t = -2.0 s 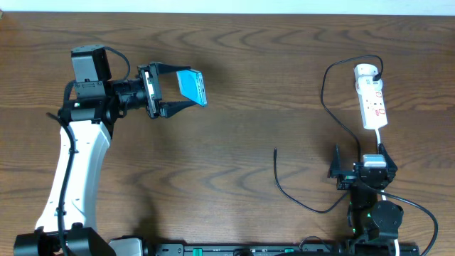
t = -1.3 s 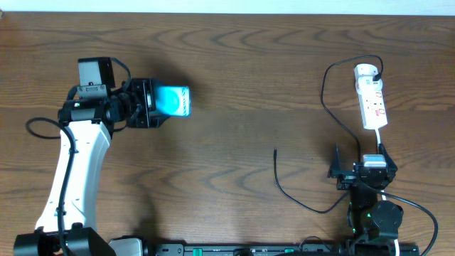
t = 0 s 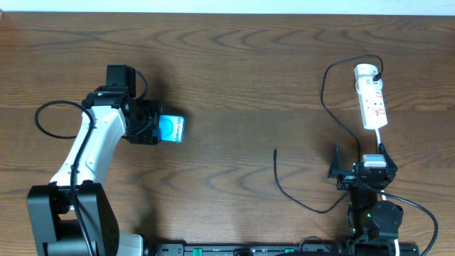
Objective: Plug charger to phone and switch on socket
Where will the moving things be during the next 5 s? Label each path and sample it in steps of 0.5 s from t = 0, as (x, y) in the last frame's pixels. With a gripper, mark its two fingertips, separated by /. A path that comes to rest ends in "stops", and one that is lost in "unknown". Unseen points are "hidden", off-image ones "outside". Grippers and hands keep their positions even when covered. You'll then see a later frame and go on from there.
blue-screen smartphone: (162, 127) (162, 127) (161, 127) (161, 127) (161, 125) (161, 125) (163, 124) (166, 124) (169, 123) (171, 123) (181, 123)
robot's left gripper: (158, 137)/(161, 115) (157, 137)/(160, 115) (157, 137)/(160, 115) (157, 137)/(160, 115) (157, 135)/(160, 112) (157, 135)/(160, 112) (158, 135)/(160, 112) (162, 134)/(165, 112) (167, 134)/(170, 111) (168, 133)/(171, 110) (179, 133)/(183, 111)
robot's right gripper: (336, 145)/(377, 145) (336, 145)/(376, 145) (325, 143)/(364, 137) (305, 109)/(334, 102) (262, 91)/(282, 79) (241, 87)/(264, 91) (222, 103)/(242, 108) (211, 116)/(228, 115) (204, 122)/(220, 118) (197, 126)/(213, 120) (196, 126)/(212, 120)

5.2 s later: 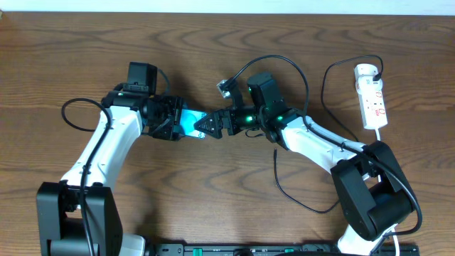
blue-screen smartphone: (185, 122) (191, 120) (195, 119) (199, 117) stops
robot's left gripper: (183, 132)/(187, 109) (190, 131)/(193, 108) (193, 130)/(195, 107) (200, 128)/(202, 104) stops
robot's right gripper: (196, 126)/(212, 120) (195, 125)/(212, 119) (197, 117)/(214, 115) (191, 118)/(208, 118) (193, 117)/(207, 117) (196, 117)/(205, 117) (197, 117)/(203, 117) (199, 117)/(202, 117) stops

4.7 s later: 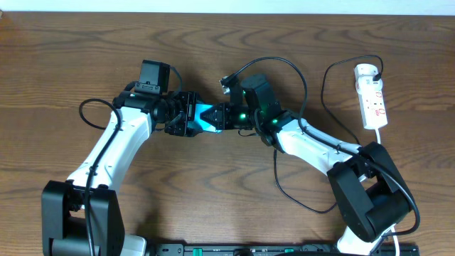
blue-screen smartphone: (201, 117) (201, 117) (201, 117) (202, 118) (203, 117) (208, 112) (215, 105) (218, 96) (219, 87) (215, 79) (212, 77)
robot's left gripper: (202, 128)/(205, 105) (202, 128)/(205, 105) (202, 128)/(205, 105) (202, 132)/(206, 100) (199, 132)/(204, 99) (199, 123)/(208, 92) (200, 119)/(210, 88) (202, 111)/(212, 82) (197, 109)/(207, 80) (196, 103)/(206, 74) (193, 96)/(203, 68)
robot's right gripper: (202, 116)/(202, 116) (202, 116)/(202, 116) (202, 116)/(202, 116) (202, 117)/(202, 117) (203, 117)/(203, 117) (210, 111)/(210, 111) (219, 103)/(219, 103) (225, 93)/(225, 93) (224, 85)/(224, 85) (219, 82)/(219, 82) (215, 78)/(215, 78)

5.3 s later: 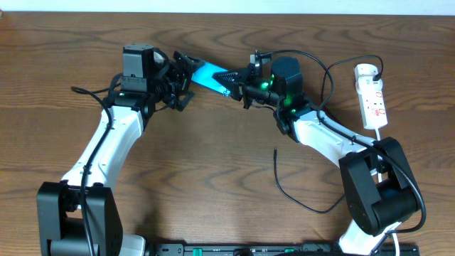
blue-screen smartphone: (211, 78) (210, 77) (209, 76) (209, 74) (207, 72) (205, 69) (204, 68) stops
robot's left gripper: (194, 90)/(203, 61) (197, 77)/(204, 49) (198, 68)/(203, 48) (199, 65)/(203, 48) (199, 63)/(202, 51) (200, 62)/(203, 52) (201, 61)/(202, 56) stops
robot's right gripper: (214, 77)/(214, 77) (212, 72)/(212, 73) (208, 75)/(208, 75) (209, 74)/(209, 74) (209, 72)/(209, 72) (208, 71)/(208, 71) stops

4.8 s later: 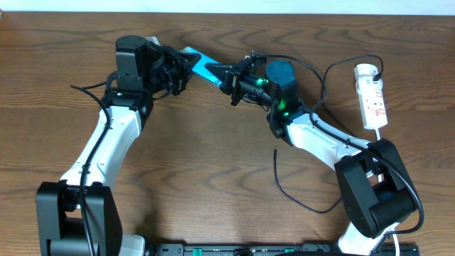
blue-screen smartphone: (202, 67) (202, 67) (203, 68) (197, 67) (191, 65) (183, 66) (173, 71) (176, 76) (178, 78) (184, 85) (195, 91)
robot's left gripper: (200, 58)/(200, 56) (200, 58)/(200, 56) (200, 58)/(200, 57) (201, 58)/(202, 57) (192, 56)/(192, 55) (172, 54)/(172, 53) (167, 60)/(167, 59) (170, 65)/(170, 64) (176, 65)/(177, 64) (185, 71)/(185, 70) (199, 77)/(200, 77)
robot's right gripper: (207, 69)/(207, 69) (207, 69)/(207, 69) (206, 68)/(206, 73) (206, 58)/(206, 81) (206, 55)/(208, 82) (220, 52)/(226, 74) (232, 70)/(245, 87) (241, 83)/(266, 96) (258, 104)/(289, 111) (262, 127)/(294, 128) (259, 142)/(289, 143)

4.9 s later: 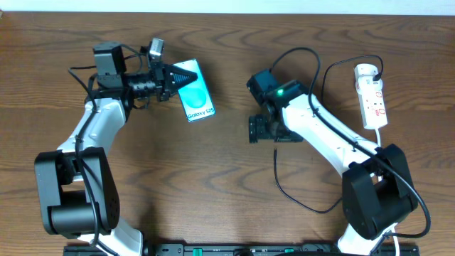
robot's right gripper: (257, 138)/(288, 138) (266, 153)/(290, 155) (266, 159)/(284, 160) (265, 158)/(278, 159) (267, 160)/(277, 161) (267, 159)/(276, 160) (267, 158)/(275, 159) (267, 157)/(275, 158) (270, 157)/(272, 157) (271, 157)/(271, 157) (268, 152)/(268, 152)

